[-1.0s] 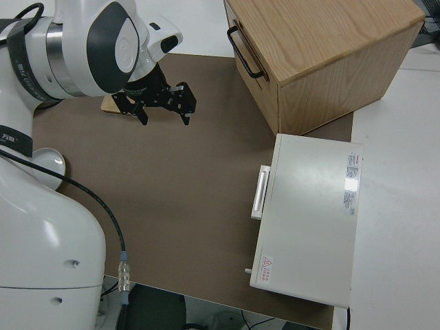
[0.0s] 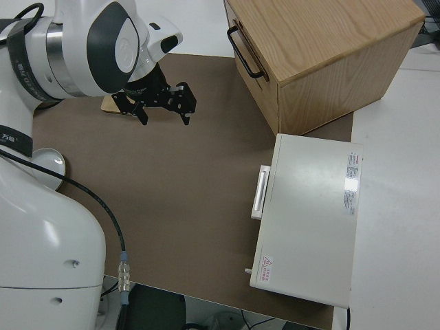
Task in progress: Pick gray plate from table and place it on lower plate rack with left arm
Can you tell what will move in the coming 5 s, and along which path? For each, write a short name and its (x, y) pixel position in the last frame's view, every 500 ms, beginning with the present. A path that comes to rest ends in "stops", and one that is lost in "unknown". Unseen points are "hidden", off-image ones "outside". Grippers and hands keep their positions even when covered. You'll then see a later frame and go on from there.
gray plate: (44, 171) (44, 171) (44, 171) (44, 171) (44, 171) (44, 171) (44, 171) (44, 171) (44, 165) (45, 160) (21, 137)

